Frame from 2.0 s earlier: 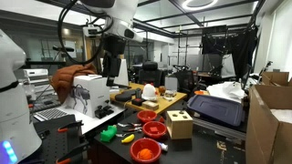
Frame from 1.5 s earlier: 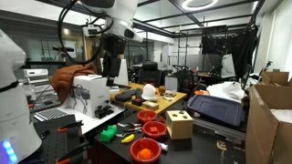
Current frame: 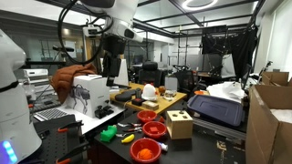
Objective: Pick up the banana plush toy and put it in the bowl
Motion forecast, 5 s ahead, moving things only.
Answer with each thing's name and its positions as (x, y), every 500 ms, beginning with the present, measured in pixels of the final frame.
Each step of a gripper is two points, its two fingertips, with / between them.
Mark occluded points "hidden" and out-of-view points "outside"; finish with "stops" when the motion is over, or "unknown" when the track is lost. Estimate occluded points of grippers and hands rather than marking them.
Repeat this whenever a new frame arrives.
gripper: (110, 86)/(105, 78) (113, 85)/(108, 77) (127, 85)/(120, 79) (137, 89)/(130, 84) (144, 97)/(137, 92) (143, 110)/(135, 104) (141, 119)/(132, 113) (139, 124)/(130, 118) (135, 126)/(125, 120) stops

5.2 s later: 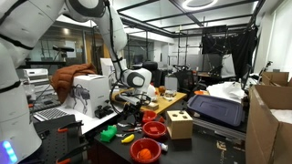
yellow banana plush toy: (128, 139) (128, 139) (128, 139) (128, 139) (128, 138) (128, 137) (129, 135) (130, 132) (131, 126) (133, 119) (134, 120)
gripper: (135, 126)/(126, 120) (138, 132)/(131, 125) (132, 137)/(127, 129) (131, 144)/(126, 135) (130, 143)/(127, 137) (129, 140)/(127, 137) (134, 141)/(132, 139) (132, 136)/(129, 134) (134, 129)/(130, 127) (137, 120)/(133, 118) (138, 122)/(134, 121)

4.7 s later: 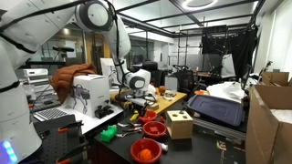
yellow banana plush toy: (135, 117) (134, 123) (132, 130) (135, 133) (139, 137) (143, 147) stops
gripper: (137, 119)/(134, 118) (137, 126)/(133, 124) (135, 134)/(132, 131) (138, 138)/(136, 134) (141, 141)/(140, 137) (141, 141)/(139, 134) (139, 137)/(135, 127) (132, 127)/(127, 118) (137, 111)/(132, 101) (135, 101)/(131, 92) (132, 94)/(129, 85)

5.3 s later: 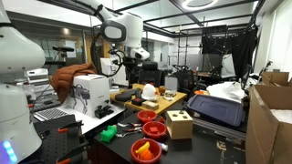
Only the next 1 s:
gripper: (131, 88)/(128, 81) (124, 74)/(120, 69) (121, 69)/(114, 66)

